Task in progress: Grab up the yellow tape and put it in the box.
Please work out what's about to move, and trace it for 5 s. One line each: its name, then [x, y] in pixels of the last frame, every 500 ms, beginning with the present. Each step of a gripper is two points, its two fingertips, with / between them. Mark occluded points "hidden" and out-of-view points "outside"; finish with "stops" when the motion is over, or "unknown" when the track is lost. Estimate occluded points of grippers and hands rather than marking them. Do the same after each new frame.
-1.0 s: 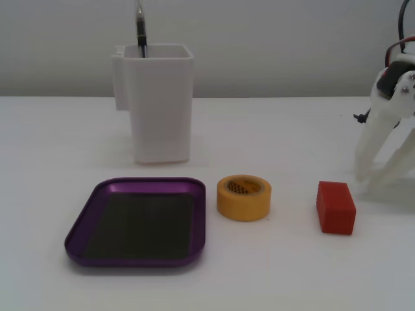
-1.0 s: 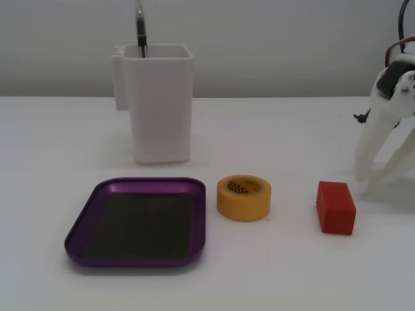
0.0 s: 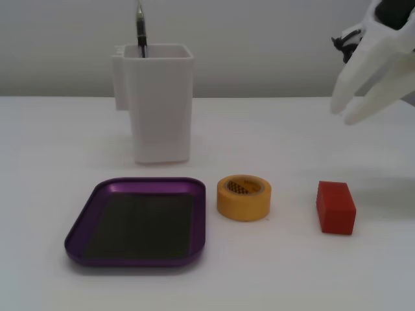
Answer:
yellow tape roll: [244, 198] [244, 198] [244, 198] [244, 198] [246, 159] [211, 172] [176, 185] [158, 196] [156, 200] stops
white robot gripper: [335, 112]/[348, 123] [285, 154]/[324, 150] [255, 174]/[295, 171] [248, 200]/[289, 196] [258, 161]/[274, 163] [222, 174]/[240, 175] [186, 187]/[206, 188] [152, 165]/[187, 164] outside outside outside

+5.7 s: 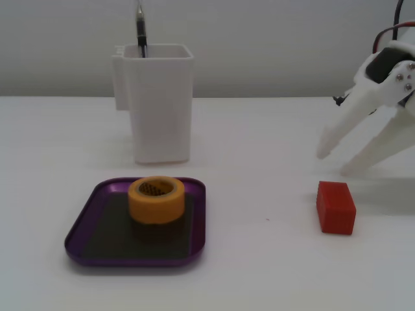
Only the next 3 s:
white robot gripper: [320, 157]/[343, 173] [337, 165]/[344, 175] stops

